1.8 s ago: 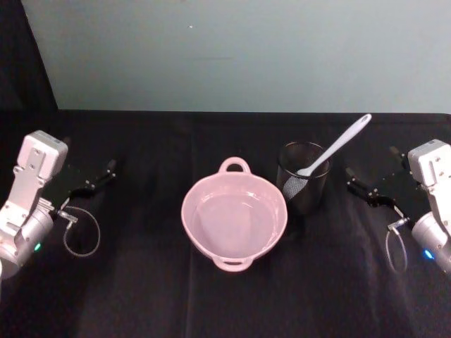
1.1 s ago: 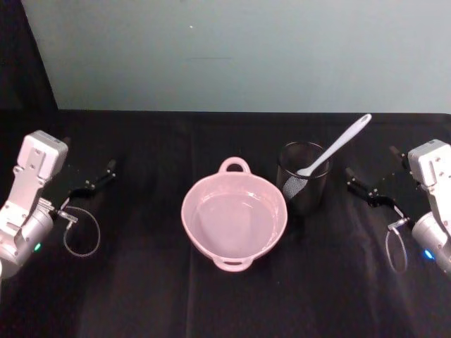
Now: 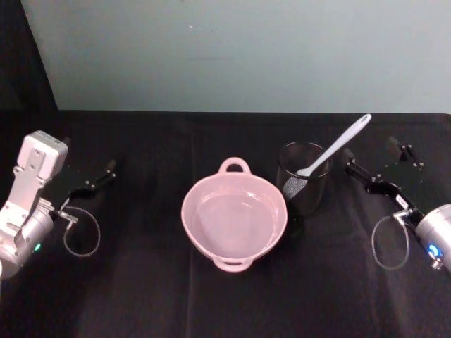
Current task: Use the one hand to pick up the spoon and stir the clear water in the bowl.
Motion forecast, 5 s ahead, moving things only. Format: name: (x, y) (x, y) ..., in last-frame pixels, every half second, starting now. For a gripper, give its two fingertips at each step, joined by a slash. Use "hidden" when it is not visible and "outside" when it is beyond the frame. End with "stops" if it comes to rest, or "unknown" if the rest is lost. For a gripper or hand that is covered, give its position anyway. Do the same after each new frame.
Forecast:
light grey spatula spoon: (326, 156) (326, 156) (326, 156) (326, 156) (326, 155) (325, 155) (324, 153) (324, 145) (334, 118) (305, 108) (260, 134)
robot's right gripper: (345, 155)/(387, 142) (343, 138)/(376, 143) (333, 131)/(364, 141) (328, 125)/(359, 138) (327, 126)/(356, 138) (334, 129)/(349, 135) (341, 132)/(345, 134) (336, 121)/(341, 121) (340, 94)/(345, 92) (322, 62)/(327, 59) (257, 100)/(262, 96)

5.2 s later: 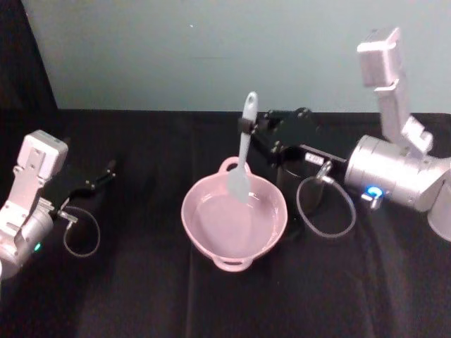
light grey spatula spoon: (243, 149) (243, 184) (226, 210) (214, 187) (242, 165) (238, 192) (226, 207) (216, 189) (233, 172) (254, 175) (233, 189)
robot's right gripper: (242, 122)/(246, 117) (243, 162)/(247, 157) (225, 186)/(228, 181) (210, 166)/(214, 162) (238, 146)/(242, 142) (248, 165)/(252, 161) (219, 191)/(223, 186) (203, 168)/(208, 164) (236, 143)/(240, 139) (255, 154)/(259, 150) (234, 183)/(239, 179)

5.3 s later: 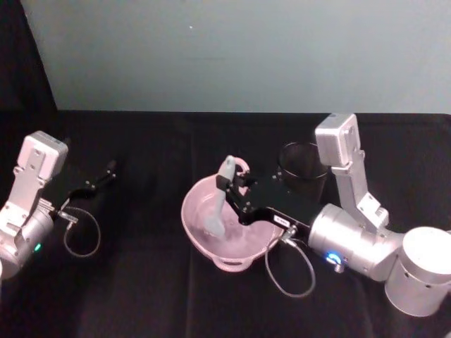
light grey spatula spoon: (221, 197) (227, 177) (247, 175) (241, 196) (222, 191) (237, 171) (243, 171) (231, 182) (223, 187) (254, 174) (254, 194)
robot's right gripper: (218, 181)/(222, 177) (218, 153)/(223, 149) (248, 148)/(252, 145) (237, 181)/(242, 177) (212, 170)/(216, 166) (235, 141)/(240, 138) (256, 155)/(261, 152) (227, 185)/(231, 181) (213, 158)/(218, 155) (248, 142)/(253, 139) (253, 170)/(258, 167)

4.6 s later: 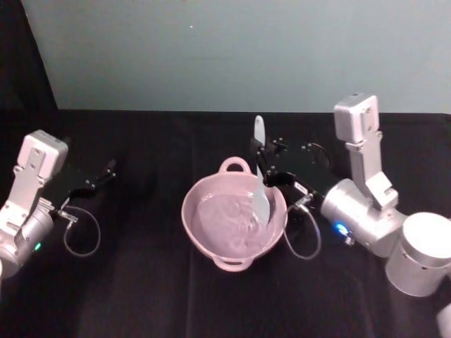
light grey spatula spoon: (260, 172) (252, 200) (221, 209) (234, 193) (247, 177) (282, 145) (316, 114) (332, 119) (330, 136) (323, 153) (322, 154)
robot's right gripper: (253, 145)/(258, 141) (249, 178)/(253, 174) (216, 190)/(220, 185) (216, 159)/(221, 156) (247, 153)/(252, 150) (268, 127)/(273, 125) (324, 82)/(329, 81) (357, 86)/(362, 86) (346, 108)/(350, 109) (339, 125)/(343, 127) (338, 127)/(342, 129)

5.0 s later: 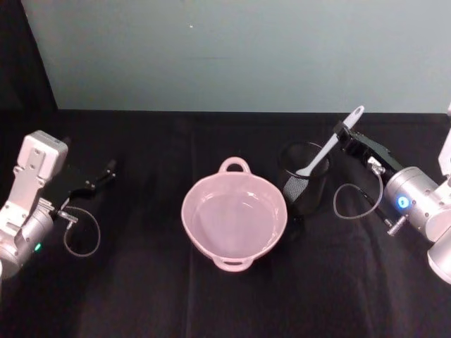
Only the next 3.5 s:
robot's right gripper: (338, 127)/(342, 129) (331, 124)/(346, 129) (325, 126)/(354, 135) (349, 145)/(388, 148) (379, 167)/(424, 164) stops

